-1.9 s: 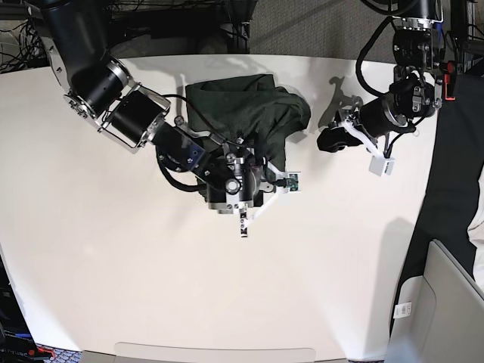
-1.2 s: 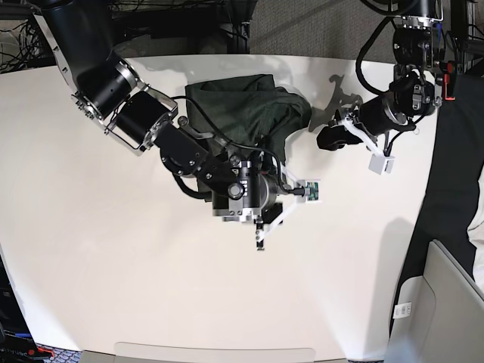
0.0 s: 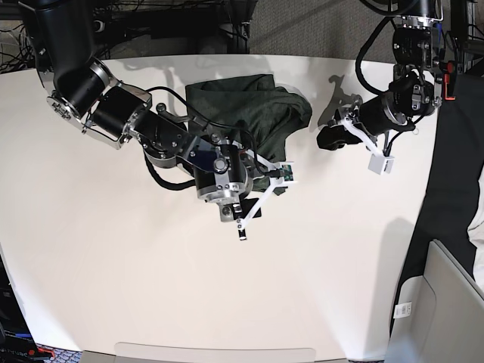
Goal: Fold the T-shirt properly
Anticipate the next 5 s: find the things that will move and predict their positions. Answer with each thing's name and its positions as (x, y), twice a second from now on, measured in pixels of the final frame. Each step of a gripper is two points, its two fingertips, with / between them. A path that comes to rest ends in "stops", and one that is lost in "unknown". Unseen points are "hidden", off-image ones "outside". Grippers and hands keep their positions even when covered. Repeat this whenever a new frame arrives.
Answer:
dark green T-shirt: (244, 135) (244, 135) (244, 135) (245, 135) (247, 135) (249, 136) (250, 137) (250, 137) (251, 139) (259, 147) (267, 156)
robot's left gripper: (327, 143)/(321, 143) (327, 143)/(321, 143) (327, 143)/(321, 143) (326, 143)/(321, 143) (326, 143)/(320, 143) (324, 145)/(319, 145) (322, 140)/(316, 139) (327, 133)/(321, 132) (326, 133)/(320, 132) (328, 137)/(322, 136) (330, 137)/(324, 137)
robot's right gripper: (240, 180)/(243, 202) (239, 159)/(244, 180) (244, 165)/(248, 182) (260, 181)/(261, 182) (278, 174)/(278, 175) (290, 183)/(290, 185) (283, 171)/(285, 199) (261, 182)/(262, 184) (257, 138)/(257, 139) (255, 108)/(255, 109) (287, 132)/(287, 133)

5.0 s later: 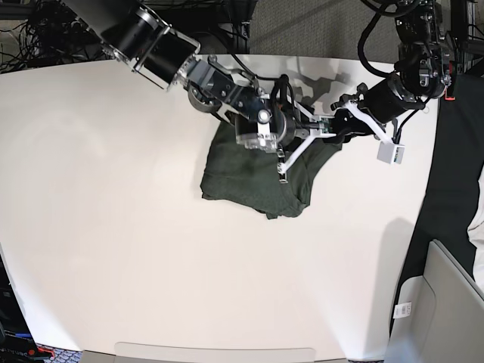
dark green T-shirt: (267, 156) (284, 170) (262, 185) (202, 206) (166, 216) (157, 216) (157, 216) (159, 220) (163, 229) (166, 237) (166, 237)
robot's left gripper: (330, 137)/(324, 137) (351, 145)/(345, 144) (355, 145)/(349, 145) (355, 141)/(349, 141) (353, 140)/(347, 140) (353, 140)/(347, 140) (350, 140)/(345, 141) stops
robot's right gripper: (287, 132)/(287, 133) (306, 155)/(306, 156) (283, 176)/(282, 177) (231, 203)/(231, 204) (191, 229)/(190, 230) (154, 223)/(154, 224) (129, 170)/(128, 171) (164, 176)/(164, 177) (184, 190)/(183, 191) (152, 178)/(152, 179) (122, 180)/(121, 181)

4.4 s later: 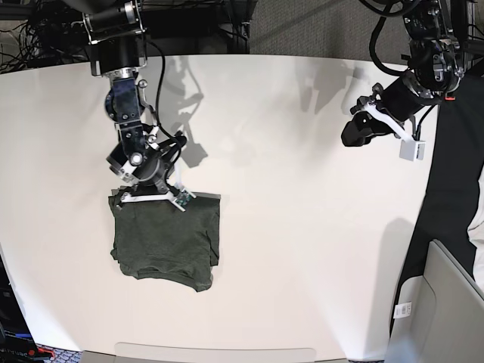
robot's left gripper: (351, 140)/(345, 140) (351, 140)/(345, 140) (350, 130)/(345, 131) (366, 122)/(360, 122) (387, 108)/(382, 109) (401, 66)/(395, 67) (402, 48)/(397, 50) (401, 48)/(395, 50) (400, 47)/(395, 49) (389, 54)/(383, 56) (373, 57)/(368, 59)
robot's right gripper: (161, 174)/(160, 175) (131, 184)/(130, 185) (130, 183)/(129, 184) (123, 187)/(122, 188) (124, 162)/(124, 162) (131, 89)/(131, 89) (139, 54)/(139, 54) (145, 62)/(144, 62) (126, 88)/(125, 89) (80, 71)/(80, 72) (56, 32)/(55, 33)

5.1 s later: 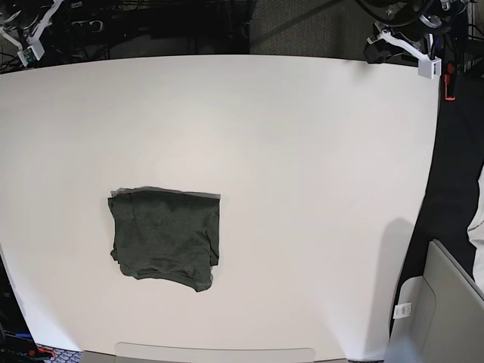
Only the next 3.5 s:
robot's left gripper: (373, 57)/(368, 58) (373, 41)/(367, 42) (380, 22)/(374, 23) (347, 9)/(340, 8) (324, 1)/(317, 1) outside outside outside
robot's right gripper: (58, 22)/(57, 22) outside outside outside outside (146, 6)/(146, 6) (171, 7)/(171, 8) (184, 7)/(183, 7)

